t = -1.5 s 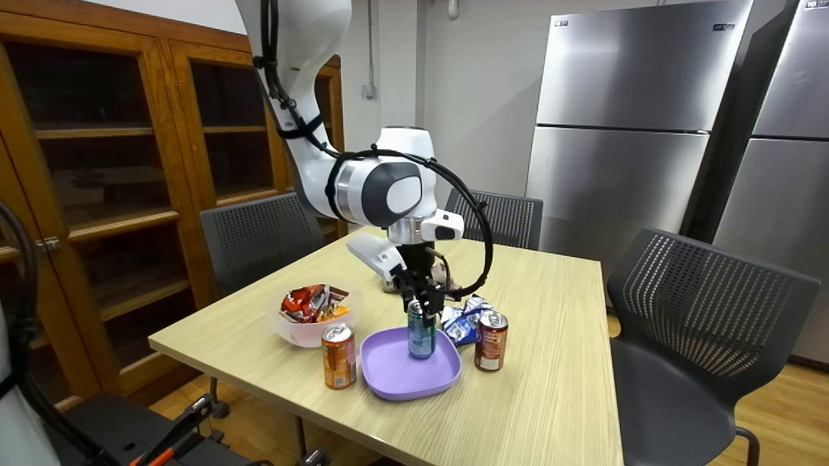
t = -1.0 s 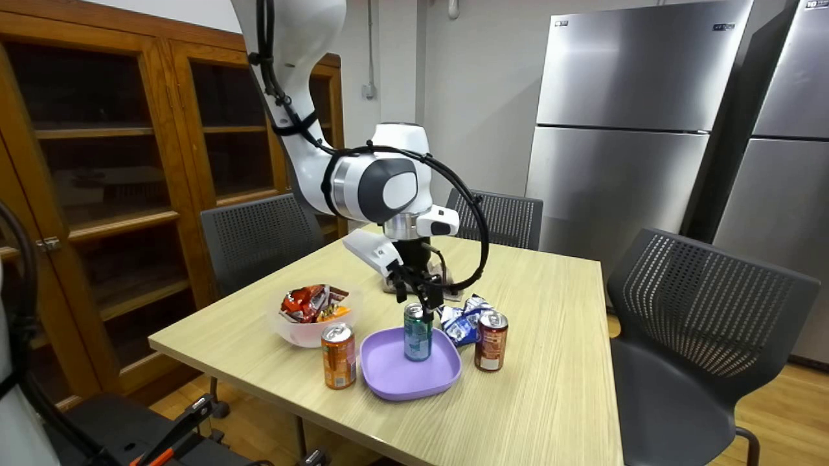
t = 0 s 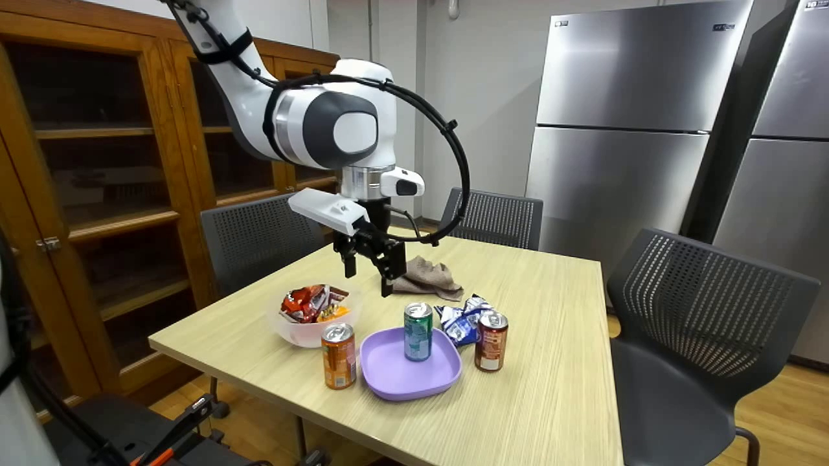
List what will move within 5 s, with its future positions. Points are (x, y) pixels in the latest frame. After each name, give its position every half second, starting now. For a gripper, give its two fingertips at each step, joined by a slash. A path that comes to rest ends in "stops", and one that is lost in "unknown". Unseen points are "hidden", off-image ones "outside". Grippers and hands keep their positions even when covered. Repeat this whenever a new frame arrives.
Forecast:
orange soda can: (339, 356) (339, 356) (339, 356) (339, 356) (339, 356) (340, 356) (339, 349) (340, 337) (352, 329) (364, 321) (375, 319)
gripper: (387, 294)/(351, 277) (374, 309)/(332, 297) (363, 319)/(317, 314) (362, 329)/(316, 324) (359, 343)/(313, 337) (354, 350)/(320, 345) (351, 346)/(322, 342) (349, 324)/(320, 320) (366, 307)/(336, 302) (376, 310)/(347, 304) (385, 316)/(358, 308)

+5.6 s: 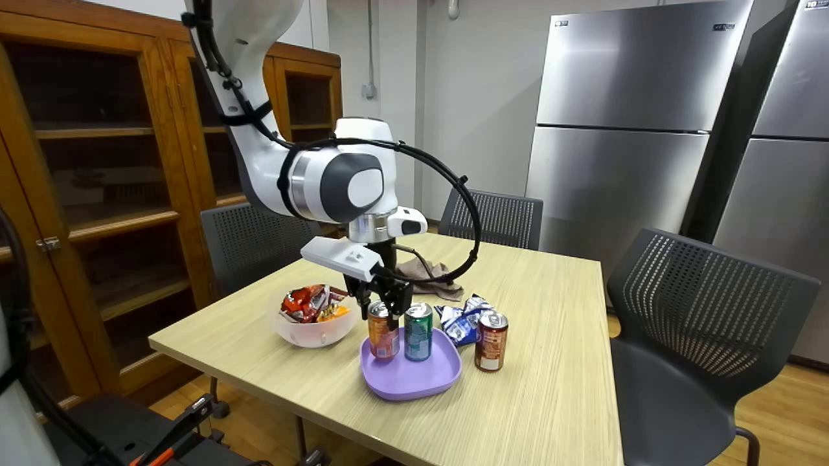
gripper: (392, 327)/(367, 319) (392, 332)/(367, 323) (400, 323)/(363, 310) (421, 305)/(384, 290) (447, 309)/(411, 291) (464, 309)/(432, 288) (481, 315)/(452, 292) (495, 324)/(468, 301) (500, 335)/(474, 312) (502, 342)/(476, 318) (499, 343)/(482, 326)

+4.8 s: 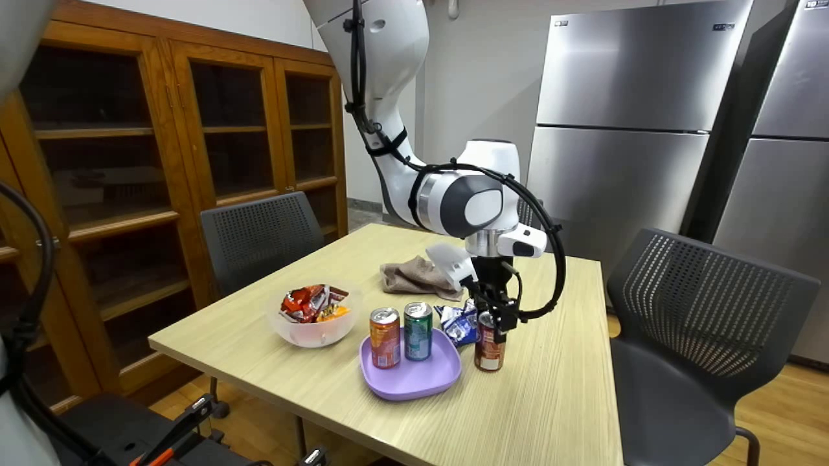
dark red soda can: (491, 342) (490, 340) (483, 330) (462, 333) (442, 337) (430, 338) (423, 342) (418, 347) stops
gripper: (500, 343)/(481, 324) (499, 341)/(482, 324) (492, 331)/(475, 314) (470, 335)/(454, 317) (447, 338)/(431, 319) (438, 336)/(421, 317) (431, 341)/(415, 323) (426, 349)/(410, 331) stops

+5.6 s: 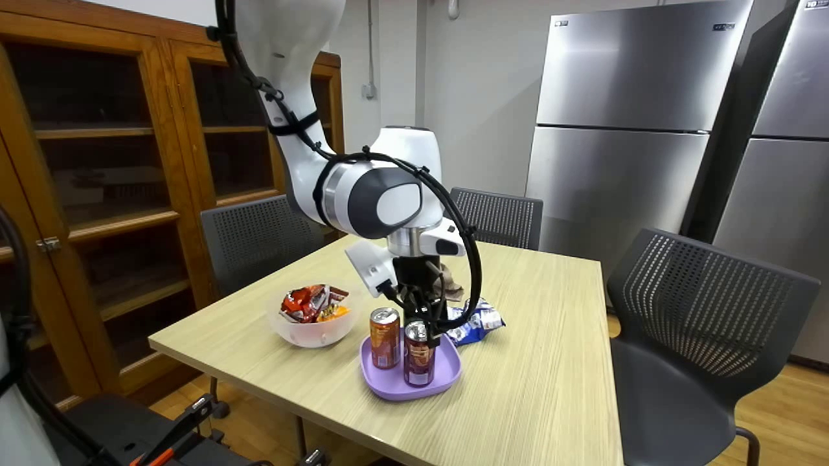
blue and white snack bag: (469, 321) (469, 321) (469, 321) (469, 321) (469, 321) (469, 321) (469, 322) (470, 322) (471, 320) (469, 312) (458, 289)
gripper: (433, 345)/(409, 319) (440, 322)/(416, 296) (453, 309)/(428, 284) (469, 298)/(445, 274) (479, 300)/(457, 278) (478, 310)/(456, 288) (477, 320)/(455, 299) (476, 323)/(457, 304) (470, 320)/(463, 313) (469, 311)/(468, 311) (465, 284)/(465, 284)

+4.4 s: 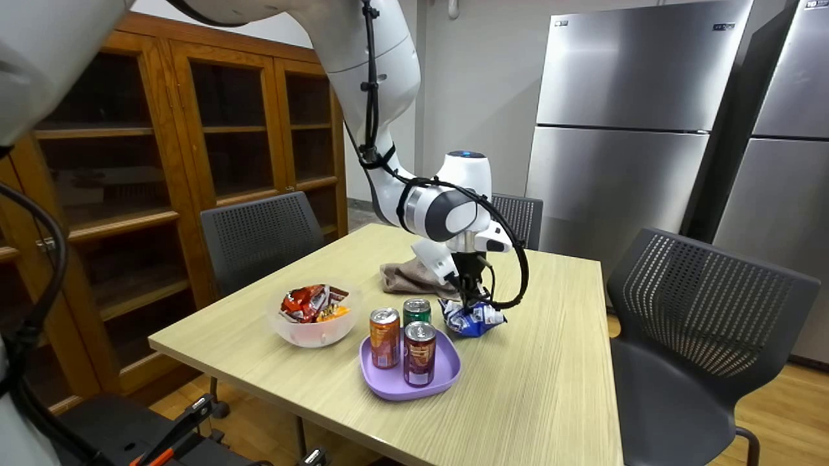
blue and white snack bag: (471, 317) (460, 294) (445, 272) (406, 262) (367, 252) (343, 257) (335, 271) (334, 280) (333, 289) stops
gripper: (468, 314)/(468, 314) (468, 290)/(468, 289) (444, 267)/(444, 267) (404, 251)/(404, 251) (364, 249)/(364, 249) (340, 253)/(340, 253) (334, 267)/(333, 267) (333, 276)/(333, 276) (332, 285)/(332, 285) (331, 289)/(331, 289) (335, 293)/(326, 289)

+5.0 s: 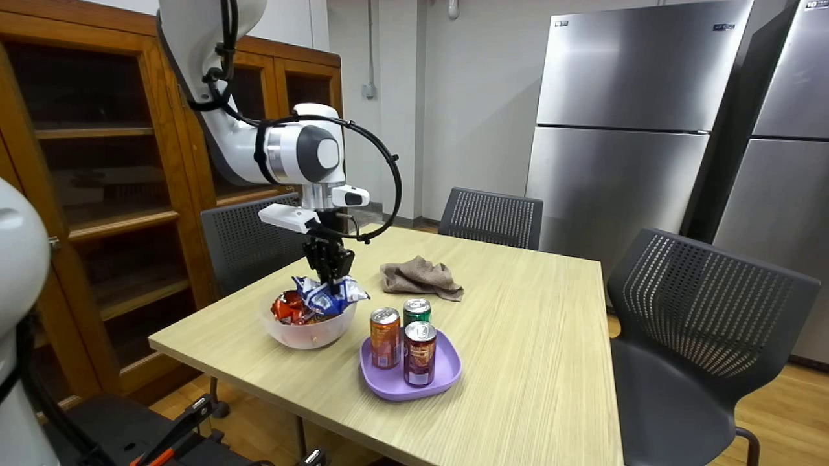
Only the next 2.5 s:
gripper: (335, 293)/(326, 289) (347, 287)/(321, 280) (353, 273)/(324, 266) (357, 257)/(327, 250) (359, 246)/(329, 239) (359, 246)/(329, 239)

